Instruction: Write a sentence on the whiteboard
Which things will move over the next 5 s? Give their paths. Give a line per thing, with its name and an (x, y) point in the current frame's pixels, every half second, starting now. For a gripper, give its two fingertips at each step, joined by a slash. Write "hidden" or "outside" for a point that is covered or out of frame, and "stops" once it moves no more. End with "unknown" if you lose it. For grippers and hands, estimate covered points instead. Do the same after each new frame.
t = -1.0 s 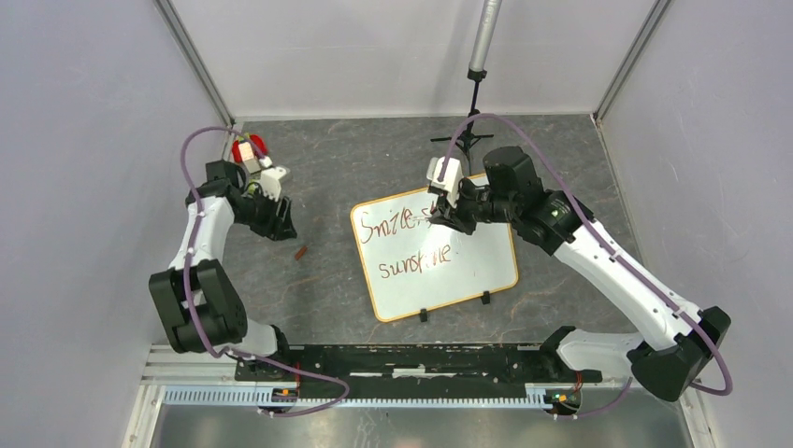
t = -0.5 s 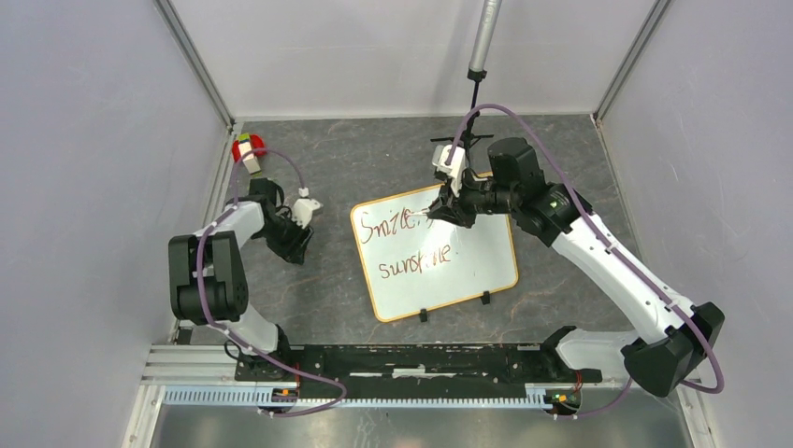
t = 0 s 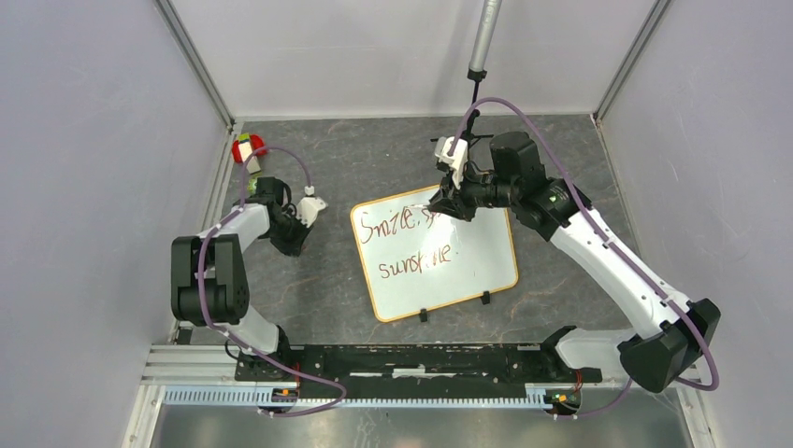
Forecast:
white marker pen: (434, 207) (423, 206) (423, 232) (429, 236) (430, 237) (430, 236) (430, 236) (430, 236) (430, 235) (429, 235) (420, 234)
red marker cap: hidden (309, 202) hidden hidden hidden hidden hidden hidden hidden hidden (393, 234)
robot's left gripper: (297, 251)/(299, 253) (315, 192)/(316, 194) (359, 227)/(359, 230) (369, 236)/(369, 239) (373, 235)/(373, 238) (376, 238)/(376, 242) (378, 241)/(378, 244) (379, 241)/(379, 245) (386, 239)/(387, 242) (392, 241)/(392, 243) (386, 227)/(389, 253)
robot's right gripper: (429, 204)/(430, 202) (419, 204)/(420, 202) (421, 231)/(421, 230) (419, 233)/(419, 232) stops

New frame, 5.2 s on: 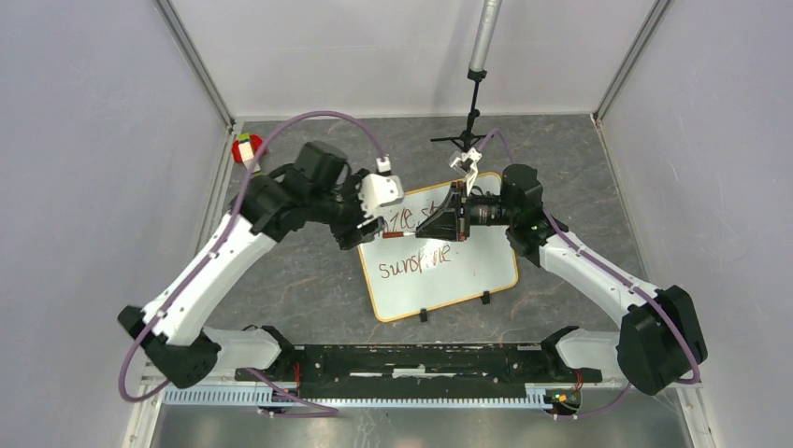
white marker pen: (415, 234) (414, 230) (416, 229) (416, 233) (414, 233) (413, 236) (399, 221) (362, 190) (300, 205) (304, 248) (305, 249)
red marker cap: (393, 234) (391, 230) (393, 229) (392, 234) (390, 234) hidden hidden hidden (288, 224) (291, 261) (294, 264)
robot's left gripper: (368, 211)/(376, 239) (379, 222)/(384, 247) (390, 238)/(390, 242) (388, 247)/(388, 251) (384, 248)/(385, 252) (390, 224)/(393, 247) (397, 237)/(397, 237) (346, 192)/(346, 192) (296, 222)/(296, 222) (298, 256)/(299, 256) (295, 259)/(303, 262)
robot's right gripper: (416, 232)/(416, 230) (415, 225)/(414, 223) (414, 227)/(414, 225) (412, 234)/(411, 233) (408, 234)/(408, 232) (408, 237)/(409, 235) (408, 235)/(408, 233) (449, 189)/(460, 169) (508, 198)/(528, 180) (523, 227)/(547, 209) (526, 225)/(551, 206)

